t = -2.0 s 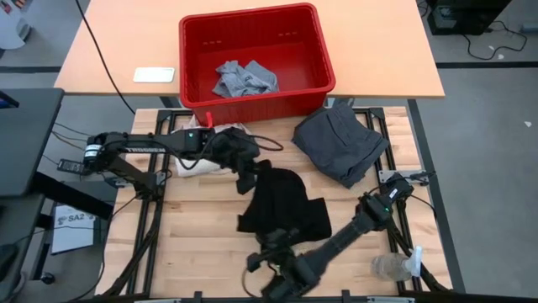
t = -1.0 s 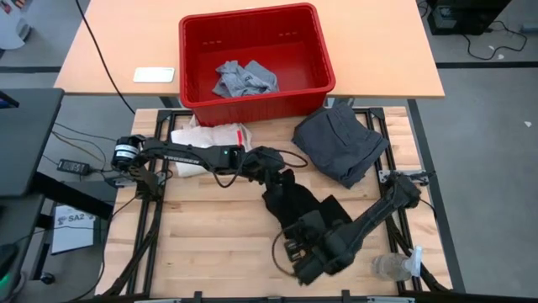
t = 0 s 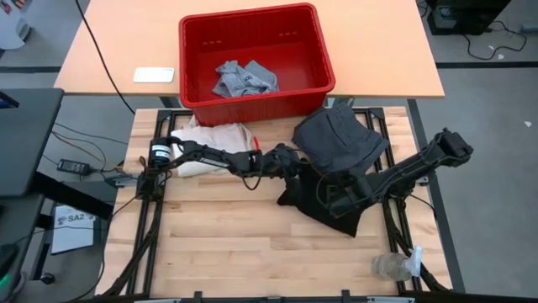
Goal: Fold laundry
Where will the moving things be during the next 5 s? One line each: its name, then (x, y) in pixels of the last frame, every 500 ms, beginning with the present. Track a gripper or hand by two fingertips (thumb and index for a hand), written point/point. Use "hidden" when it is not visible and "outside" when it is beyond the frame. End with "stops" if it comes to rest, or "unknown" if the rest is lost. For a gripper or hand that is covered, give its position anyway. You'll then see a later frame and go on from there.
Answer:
black garment: (324, 197) (324, 195) (325, 195) (313, 206) (311, 214) (309, 219) (309, 220) (310, 220) (310, 219) (311, 219) (307, 214)
robot's left gripper: (304, 166)/(304, 167) (299, 169)/(301, 175) (314, 196)/(313, 204) (291, 208)/(292, 214) (290, 221)/(290, 229) (281, 211)/(283, 219) (293, 205)/(299, 213) (291, 207)/(300, 216) (294, 214)/(299, 219) (299, 217)/(300, 218) (307, 202)/(307, 203)
robot's right gripper: (351, 196)/(352, 196) (359, 194)/(368, 195) (340, 193)/(350, 193) (323, 220)/(330, 219) (324, 222)/(331, 221) (335, 216)/(343, 216) (345, 227)/(362, 223) (335, 228)/(350, 228) (335, 225)/(344, 225) (331, 222)/(332, 221) (321, 215)/(322, 215)

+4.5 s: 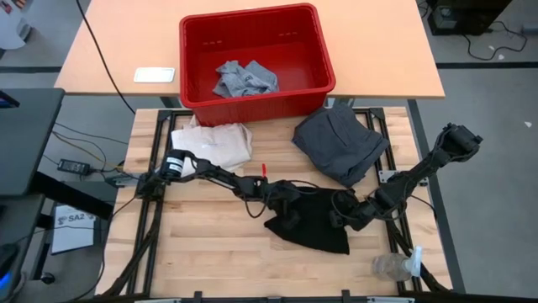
black garment: (311, 219) (307, 214) (303, 208) (300, 205) (300, 205) (301, 205) (301, 203) (303, 195) (320, 170) (332, 151) (335, 145)
robot's left gripper: (299, 217)/(300, 218) (307, 202)/(307, 203) (288, 196)/(289, 197) (277, 188)/(285, 196) (276, 188)/(284, 198) (282, 194)/(289, 202) (294, 205)/(295, 207) (302, 188)/(302, 190) (312, 148)/(312, 150) (326, 131)/(326, 133) (330, 126)/(331, 128)
robot's right gripper: (331, 222)/(332, 221) (321, 215)/(322, 215) (328, 213)/(330, 213) (329, 217)/(343, 220) (321, 217)/(335, 220) (319, 214)/(332, 217) (314, 206)/(319, 208) (310, 203)/(311, 204) (327, 172)/(328, 173) (345, 156)/(347, 157) (360, 150)/(362, 151)

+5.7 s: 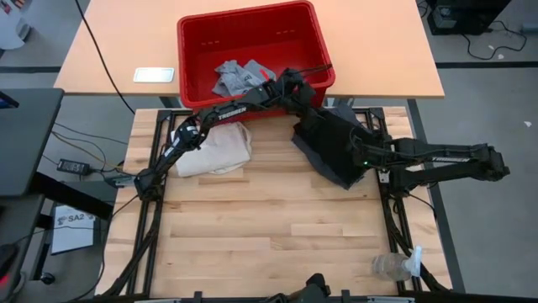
light gray t-shirt: (244, 80) (243, 80) (243, 80) (244, 80) (245, 80) (245, 80) (245, 80) (238, 52) (227, 30) (230, 47) (236, 118)
hand on the left: outside outside outside outside (225, 244)/(204, 226) (224, 241)/(203, 224) (221, 235)/(202, 221) outside (193, 215)/(175, 204) outside outside
robot's left gripper: (321, 112)/(326, 121) (319, 112)/(323, 123) (308, 83)/(312, 94) (280, 69)/(288, 77) (223, 58)/(238, 59) (224, 79)/(236, 83) (229, 67)/(229, 67) outside outside outside (220, 53)/(219, 55)
robot's right gripper: (354, 149)/(361, 154) (361, 130)/(370, 135) (336, 131)/(345, 134) (327, 133)/(335, 134) (336, 102)/(344, 101) (323, 87)/(329, 88) (320, 83)/(326, 85) (328, 79)/(336, 80) (328, 77)/(335, 78) (314, 75)/(319, 75) (313, 90)/(315, 88)

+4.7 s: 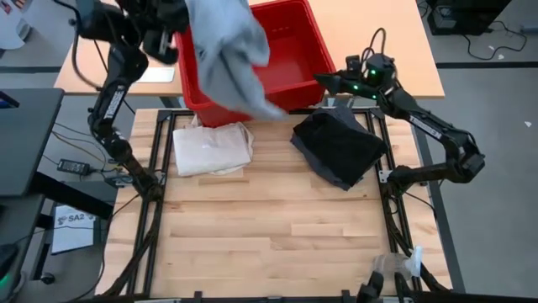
light gray t-shirt: (230, 56) (240, 160) (256, 125) (264, 119) (264, 123) (265, 105) (263, 112) (263, 105) (263, 100) (265, 110) (268, 130)
robot's left gripper: outside (241, 85)/(240, 86) (255, 86)/(254, 87) (253, 70)/(252, 72) (255, 58)/(255, 59) (255, 55)/(255, 56) (254, 52)/(254, 53) (253, 48)/(253, 49) (252, 45)/(252, 46) (252, 46)/(252, 47) (256, 53)/(256, 54)
robot's right gripper: (313, 76)/(316, 75) (309, 111)/(310, 108) (308, 177)/(310, 168) (304, 172)/(308, 161) (284, 195)/(286, 180) (283, 160)/(284, 159) (276, 188)/(282, 171) (273, 183)/(281, 167) (276, 173)/(286, 157) (285, 167)/(297, 153) (283, 150)/(284, 149)

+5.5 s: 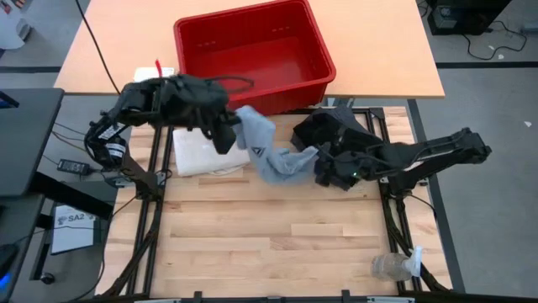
light gray t-shirt: (272, 150) (279, 183) (284, 198) (285, 199) (284, 199) (283, 199) (279, 205) (274, 213) stops
robot's left gripper: (244, 116)/(244, 117) (220, 171)/(223, 176) (241, 218)/(248, 232) (270, 173)/(275, 188) (253, 179)/(260, 189) (250, 191)/(253, 195) (236, 196)/(236, 196) (209, 246)/(218, 254) (236, 212)/(245, 223) (234, 206)/(238, 216) (236, 208)/(239, 217)
robot's right gripper: (311, 148)/(311, 148) (326, 173)/(326, 173) (331, 231)/(331, 231) (322, 216)/(322, 216) (325, 209)/(325, 209) (324, 208)/(325, 208) (326, 209)/(326, 209) (325, 221)/(325, 221) (327, 228)/(327, 228) stops

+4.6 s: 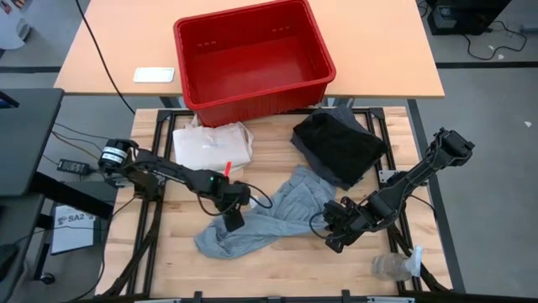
light gray t-shirt: (271, 215) (271, 215) (268, 214) (266, 182) (267, 183) (272, 203) (276, 222) (280, 237) stops
robot's left gripper: (234, 208)/(238, 218) (236, 209)/(238, 217) (233, 212)/(233, 212) (216, 165)/(216, 165) (211, 186)/(211, 186) (219, 260)/(219, 262) (224, 255)/(226, 263) (232, 224)/(235, 232) (227, 247)/(231, 253) (222, 261)/(227, 267) (225, 264)/(230, 269)
robot's right gripper: (325, 228)/(325, 228) (325, 229)/(325, 229) (325, 218)/(326, 218) (326, 180)/(326, 180) (328, 190)/(328, 190) (329, 255)/(329, 255) (331, 274)/(332, 269) (299, 222)/(300, 215) (283, 205)/(280, 193) (259, 212)/(255, 200) (256, 218)/(253, 209)

